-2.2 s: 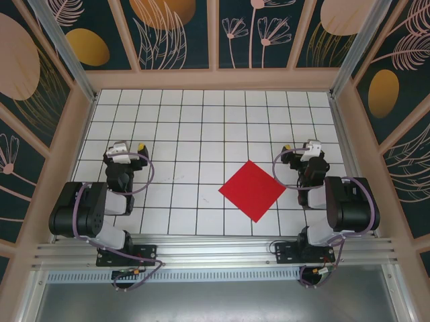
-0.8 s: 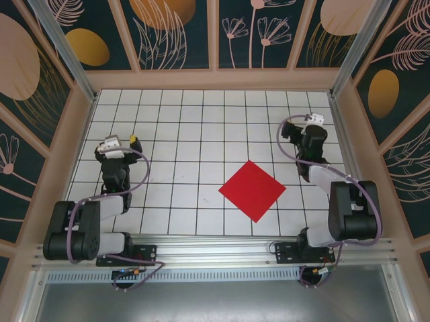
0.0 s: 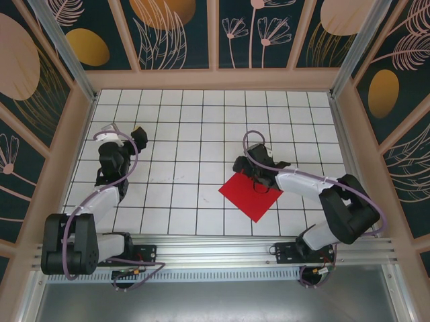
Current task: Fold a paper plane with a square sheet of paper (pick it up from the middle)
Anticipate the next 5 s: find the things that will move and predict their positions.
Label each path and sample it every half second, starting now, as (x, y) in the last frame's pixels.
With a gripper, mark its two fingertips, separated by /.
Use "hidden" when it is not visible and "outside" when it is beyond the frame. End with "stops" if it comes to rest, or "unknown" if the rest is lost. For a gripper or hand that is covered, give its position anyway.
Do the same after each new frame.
red square paper: (252, 191) (251, 184) (236, 168) (237, 168) (240, 171) (241, 170) (241, 170) (240, 170) (236, 170) (229, 170) (219, 169)
robot's left gripper: (118, 137)/(138, 128) (119, 140)/(139, 131) (119, 140)/(139, 132) (120, 141)/(140, 133) (120, 141)/(140, 133) (120, 141)/(140, 133) (120, 143)/(140, 135) (120, 143)/(140, 135) (120, 143)/(140, 135) (130, 140)/(147, 132) (159, 142)/(169, 137)
robot's right gripper: (240, 165)/(259, 174) (239, 165)/(258, 173) (216, 152)/(234, 151) (202, 171)/(218, 172) (208, 177)/(228, 177) (232, 156)/(254, 158) (229, 166)/(251, 165) (230, 169)/(251, 167) (232, 168)/(248, 167) (210, 164)/(214, 164) (206, 162)/(210, 163)

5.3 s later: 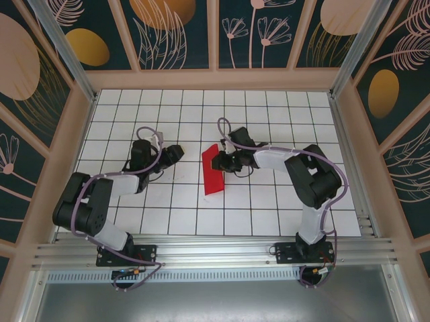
red square paper: (213, 169) (215, 171) (215, 171) (215, 172) (216, 172) (217, 172) (220, 172) stops
robot's left gripper: (179, 153)/(184, 149) (200, 157)/(201, 156) (209, 162)/(210, 162) (209, 164)/(210, 164) (210, 164)/(210, 164) (206, 159)/(211, 157) (198, 156)/(206, 153) (199, 157)/(206, 155) (201, 160)/(207, 158) (207, 164)/(210, 163) (212, 166)/(214, 165)
robot's right gripper: (212, 167)/(216, 168) (216, 169)/(219, 170) (216, 169)/(220, 170) (216, 169)/(222, 171) (217, 170)/(225, 171) (221, 171)/(226, 172) stops

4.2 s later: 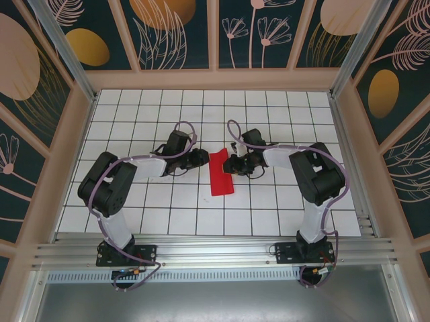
robot's left gripper: (203, 160)/(208, 158) (210, 164)/(213, 164) (212, 167)/(214, 166) (211, 167)/(213, 167) (211, 166)/(212, 166) stops
robot's right gripper: (224, 171)/(228, 172) (224, 171)/(228, 172) (224, 171)/(228, 172) (224, 171)/(228, 172) (222, 170)/(228, 171) (222, 165)/(226, 165) (222, 172)/(225, 172) (223, 175)/(226, 176) (225, 188)/(227, 189) (225, 188)/(227, 189) (220, 164)/(222, 165)

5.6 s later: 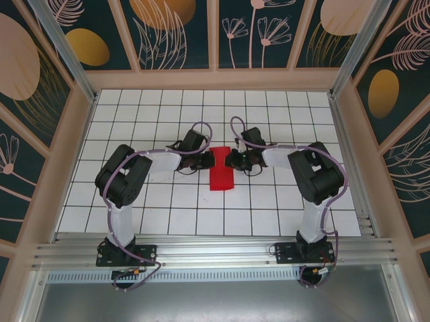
robot's left gripper: (212, 163)/(212, 163) (212, 163)/(212, 163) (212, 163)/(212, 163) (212, 163)/(212, 163) (211, 162)/(212, 162) (206, 161)/(207, 161) (205, 162)/(206, 162) (205, 162)/(205, 162) (213, 157)/(215, 157) (222, 156)/(224, 156) (221, 154)/(222, 153)
robot's right gripper: (226, 164)/(228, 165) (223, 155)/(225, 156) (225, 155)/(227, 155) (226, 148)/(228, 149) (228, 153)/(230, 153) (226, 171)/(227, 171) (224, 173)/(225, 173) (221, 180)/(222, 180) stops

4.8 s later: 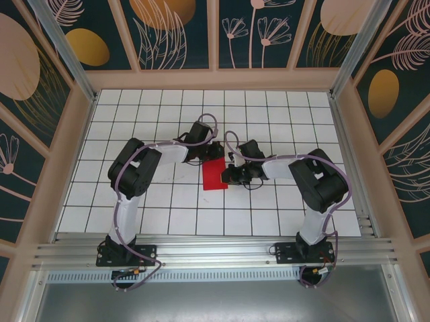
red square paper: (214, 167) (214, 167) (214, 167) (213, 166) (212, 166) (213, 166) (212, 167) (209, 167) (202, 168) (203, 168) (207, 166)
robot's left gripper: (222, 154)/(223, 154) (221, 154)/(222, 153) (221, 153)/(222, 153) (221, 153)/(222, 153) (221, 153)/(222, 153) (221, 153)/(222, 153) (217, 148)/(221, 147) (203, 157)/(208, 156) (193, 161)/(197, 159) (187, 161)/(191, 160) (202, 171)/(205, 170)
robot's right gripper: (222, 181)/(223, 181) (221, 174)/(223, 174) (221, 163)/(223, 163) (221, 166)/(222, 167) (220, 171)/(221, 171) (220, 186)/(221, 186) (229, 168)/(230, 169) (218, 176)/(219, 177) (207, 176)/(209, 176) (203, 151)/(205, 152) (212, 152)/(213, 152)

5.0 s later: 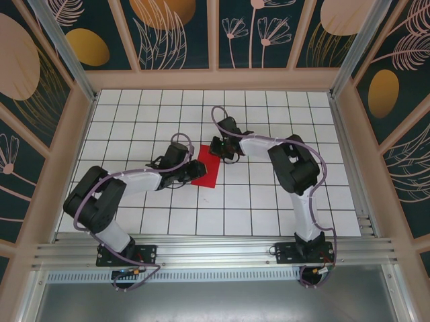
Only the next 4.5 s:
robot's left gripper: (202, 172)/(205, 170) (204, 176)/(205, 175) (204, 175)/(205, 175) (203, 175)/(205, 175) (204, 175)/(205, 175) (204, 175)/(205, 175) (204, 175)/(205, 175) (204, 175)/(205, 175) (203, 175)/(206, 174) (184, 165)/(194, 162)
robot's right gripper: (212, 152)/(214, 152) (217, 152)/(218, 152) (217, 165)/(218, 166) (221, 163)/(221, 164) (223, 160)/(224, 160) (225, 152)/(226, 152) (219, 156)/(219, 156) (225, 152)/(226, 153) (234, 142)/(236, 143) (221, 152)/(225, 153)

